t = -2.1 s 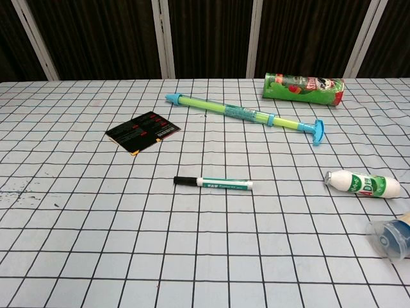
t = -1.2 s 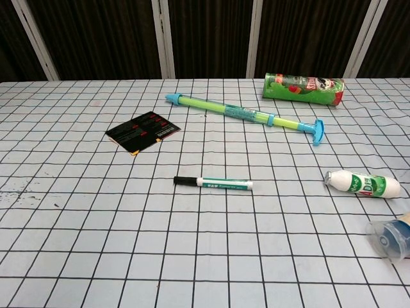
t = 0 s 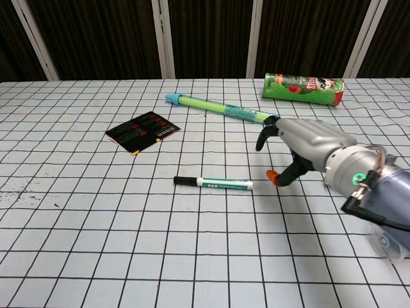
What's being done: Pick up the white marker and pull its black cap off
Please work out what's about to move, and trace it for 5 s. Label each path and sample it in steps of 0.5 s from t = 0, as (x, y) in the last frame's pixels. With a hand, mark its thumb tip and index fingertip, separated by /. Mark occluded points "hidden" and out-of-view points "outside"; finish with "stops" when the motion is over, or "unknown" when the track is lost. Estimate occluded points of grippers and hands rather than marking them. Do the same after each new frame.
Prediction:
black marker cap: (185, 181) (185, 181) (185, 181) (185, 183) (182, 188) (180, 192) stops
right robot hand: (268, 173)/(258, 149) (234, 184)/(228, 164) (237, 189)/(233, 175) (237, 191)/(234, 180) (234, 194)/(232, 182) (231, 194)/(229, 182) (234, 195)/(230, 182) (232, 194)/(227, 178) (229, 193)/(225, 178) (229, 193)/(226, 183) (226, 194)/(224, 184)

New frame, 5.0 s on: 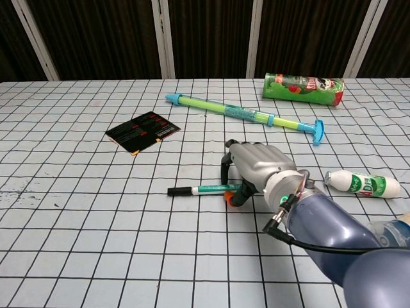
white marker with green label: (215, 189) (209, 187) (211, 164) (211, 132) (178, 113) (149, 107) (142, 100) (140, 97) (144, 96) (146, 96) (149, 97)
black marker cap: (180, 191) (174, 193) (172, 168) (168, 137) (132, 121) (103, 115) (95, 108) (93, 104) (96, 103) (99, 103) (102, 106)
right robot hand: (226, 194)/(224, 184) (222, 191)/(219, 180) (225, 169)/(223, 158) (226, 136)/(224, 124) (194, 117)/(192, 104) (167, 110)/(167, 97) (160, 104)/(160, 91) (160, 100)/(160, 87) (164, 99)/(164, 86) (165, 98)/(166, 86) (168, 99)/(168, 86)
left robot hand: outside outside outside outside outside outside (11, 114)/(21, 74) (54, 123)/(61, 85) (78, 117)/(82, 86) (89, 117)/(91, 92) (97, 116)/(96, 98)

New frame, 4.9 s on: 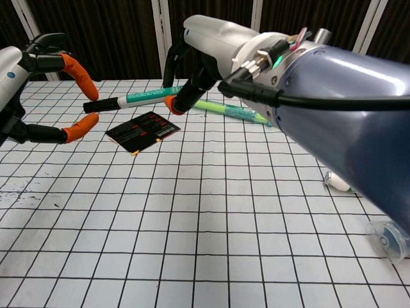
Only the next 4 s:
white marker with green label: (148, 97) (150, 96) (150, 96) (151, 96) (154, 96) (171, 103) (192, 127) (194, 164) (196, 179)
black marker cap: (101, 105) (105, 106) (103, 104) (102, 100) (92, 98) (56, 105) (24, 125) (39, 151) (52, 166)
right robot hand: (167, 99)/(167, 87) (169, 98)/(169, 85) (168, 98)/(168, 86) (170, 99)/(171, 87) (176, 99)/(176, 87) (190, 106)/(190, 94) (207, 131)/(207, 120) (207, 169)/(206, 158) (206, 182)/(206, 139)
left robot hand: (95, 116)/(95, 98) (100, 117)/(101, 97) (98, 114)/(101, 92) (96, 109)/(100, 93) (85, 107)/(89, 90) (50, 113)/(54, 97) (17, 133)/(22, 116) (30, 158)/(36, 138) (24, 162)/(18, 126)

